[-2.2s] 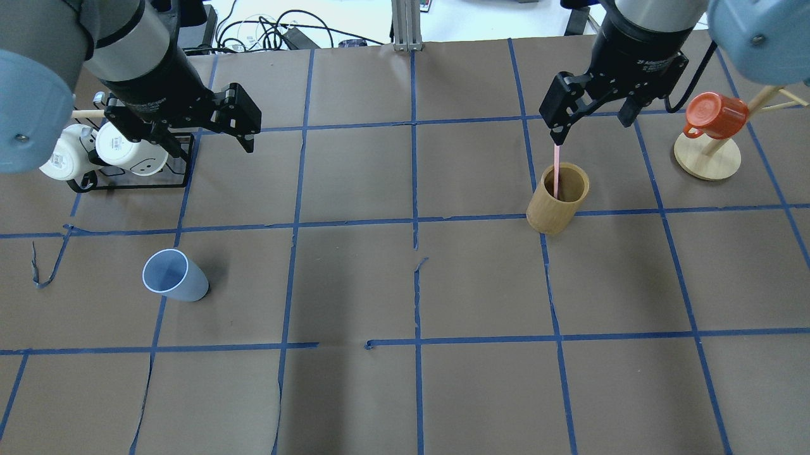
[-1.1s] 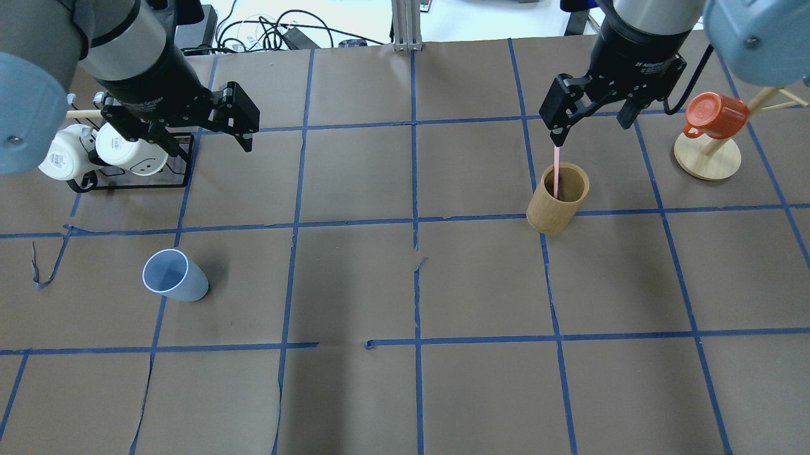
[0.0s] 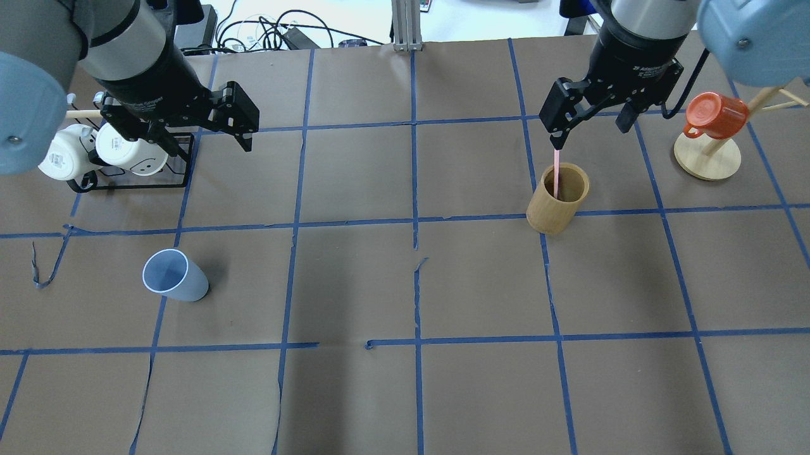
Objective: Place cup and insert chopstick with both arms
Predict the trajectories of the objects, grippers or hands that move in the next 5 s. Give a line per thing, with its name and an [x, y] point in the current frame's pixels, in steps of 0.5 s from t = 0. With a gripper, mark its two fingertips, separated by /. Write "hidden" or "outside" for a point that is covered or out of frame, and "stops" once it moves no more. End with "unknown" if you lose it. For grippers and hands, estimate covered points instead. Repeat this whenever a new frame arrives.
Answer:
light blue cup: [176, 276] [176, 276] [176, 276] [176, 276] [176, 276] [176, 276] [176, 276] [177, 271] [178, 263] [268, 229] [347, 202]
robot's left gripper: [180, 151]/[247, 145] [179, 151]/[246, 145] [179, 151]/[246, 146] [179, 177]/[243, 172] [154, 234]/[210, 233] [163, 264]/[211, 264] [164, 276]/[204, 277] [186, 277]/[191, 277] [202, 251]/[204, 251] [286, 223]/[289, 223] [368, 186]/[370, 185]
robot's right gripper: [558, 144]/[618, 129] [557, 141]/[617, 126] [550, 127]/[609, 114] [532, 100]/[583, 91] [534, 132]/[581, 121] [535, 152]/[580, 142] [544, 152]/[571, 146] [551, 148]/[565, 145] [558, 145]/[563, 144] [560, 140]/[564, 140] [572, 114]/[576, 113]

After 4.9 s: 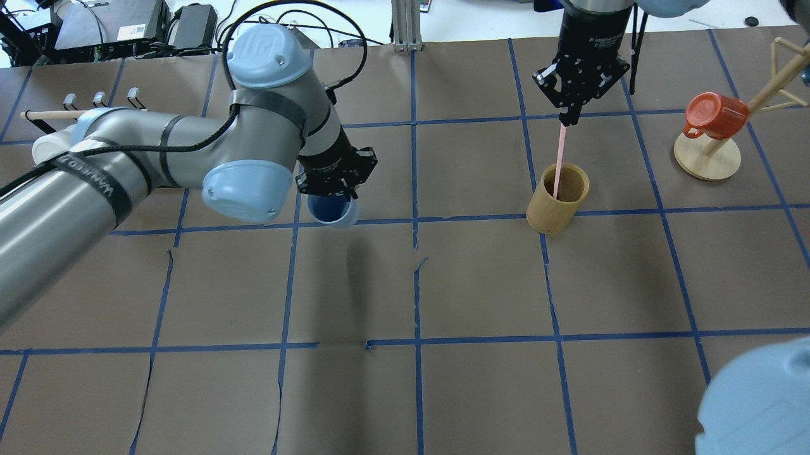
light blue cup: [333, 206] [386, 189] [404, 191] [422, 191] stops
pink chopstick: [559, 161] [565, 137] [559, 124] [551, 113] [532, 111] [491, 119] [454, 129] [429, 140] [419, 156] [419, 167] [421, 167]
robot's left gripper: [350, 195]/[352, 194] [404, 175]/[406, 174] [422, 186]/[428, 184] [397, 171]/[432, 156] [343, 137]/[398, 126] [239, 147]/[302, 145] [193, 145]/[259, 145] [194, 135]/[259, 127] stops
robot's right gripper: [567, 123]/[571, 122] [580, 95]/[585, 94] [571, 77]/[575, 76] [568, 75]/[573, 74] [542, 75]/[547, 74] [506, 88]/[510, 88] [466, 98]/[470, 98] [431, 113]/[435, 113] [424, 132]/[428, 132] [424, 145]/[428, 145] [421, 145]/[429, 145]

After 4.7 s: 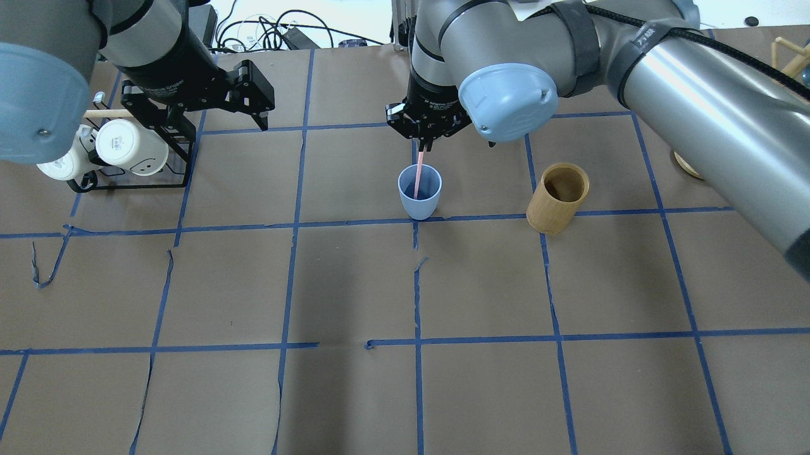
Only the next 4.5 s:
robot's right gripper: [424, 147]/[428, 147] [416, 142]/[434, 142] [417, 114]/[451, 113] [494, 92]/[538, 88] [562, 101]/[623, 89] [560, 101]/[621, 95] [563, 110]/[627, 105] [568, 106]/[637, 107] [567, 109]/[638, 110] [563, 117]/[633, 118]

